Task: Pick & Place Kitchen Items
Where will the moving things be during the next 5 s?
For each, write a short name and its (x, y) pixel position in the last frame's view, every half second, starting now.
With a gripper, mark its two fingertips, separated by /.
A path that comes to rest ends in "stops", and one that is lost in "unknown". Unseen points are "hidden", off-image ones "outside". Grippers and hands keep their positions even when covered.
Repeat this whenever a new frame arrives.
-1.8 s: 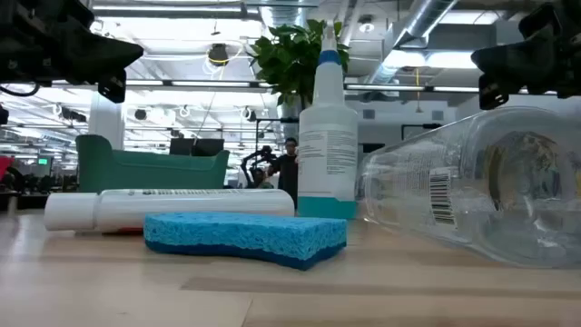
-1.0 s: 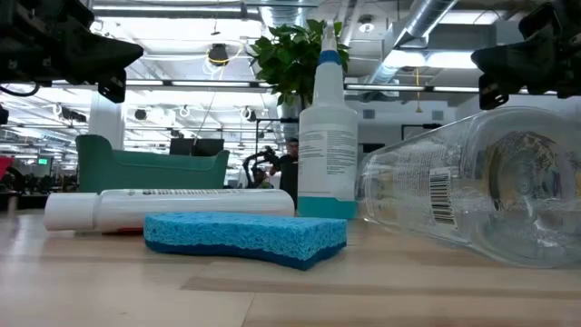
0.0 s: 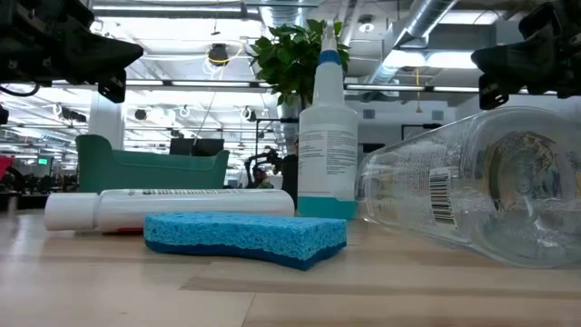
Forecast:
robot's left gripper: (141, 54)/(141, 54) (141, 42)/(141, 42) outside outside outside outside outside outside stops
robot's right gripper: (473, 47)/(471, 48) (469, 23)/(467, 24) outside outside outside/(520, 32) outside outside outside outside outside outside

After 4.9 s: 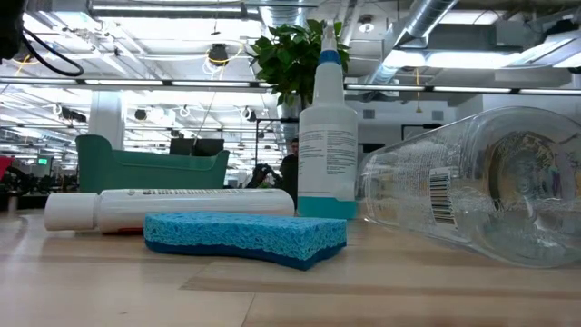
yellow cloth: hidden hidden hidden (542, 105) (459, 55) (363, 14) (334, 2) (345, 1) (344, 4) (337, 9) (314, 16)

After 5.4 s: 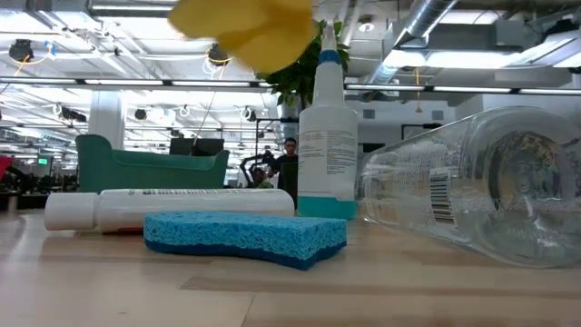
yellow cloth: (250, 24) (186, 66) (170, 94) (167, 122) (171, 153) (171, 163) (170, 164) hidden hidden hidden hidden
robot's left gripper: outside (204, 62)/(204, 62) (181, 88)/(181, 88) (182, 115)/(182, 115) (183, 147)/(183, 147) (182, 162)/(182, 162) (179, 160)/(181, 162) (177, 140)/(185, 146) (204, 104)/(208, 99) outside outside

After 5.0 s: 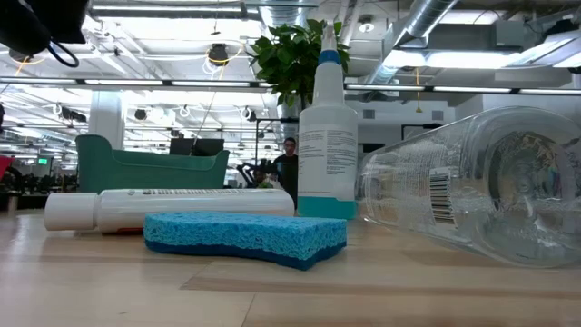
robot's right gripper: outside outside outside outside (448, 10)/(445, 39) (482, 71)/(488, 83) (482, 116)/(493, 120) (487, 169)/(488, 164) (500, 209)/(503, 201) (495, 212)/(499, 208) (497, 213)/(503, 210)

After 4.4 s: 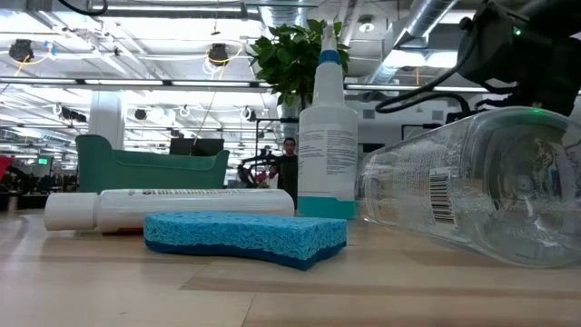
green cloth: hidden hidden hidden hidden hidden (427, 200) (412, 121) (394, 60) (377, 24) (372, 13) (366, 10)
robot's right gripper: (495, 212)/(499, 208) (497, 213)/(502, 210) (504, 214)/(509, 212) (498, 213)/(499, 212) (486, 207)/(486, 207) (457, 170)/(457, 170) (420, 79)/(420, 79) (370, 4)/(370, 4) outside outside outside

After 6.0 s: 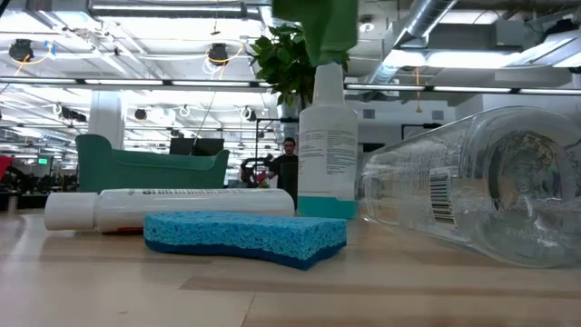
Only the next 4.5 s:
green cloth: (320, 18) (232, 41) (183, 57) (165, 91) (165, 111) (165, 131) (164, 148) (161, 153) hidden hidden
robot's left gripper: outside (240, 32)/(240, 32) (192, 51)/(192, 51) (170, 82)/(171, 82) (170, 113)/(170, 113) (169, 124)/(169, 124) (170, 142)/(170, 142) (163, 141)/(165, 142) (160, 139)/(168, 143) (163, 125)/(176, 129)

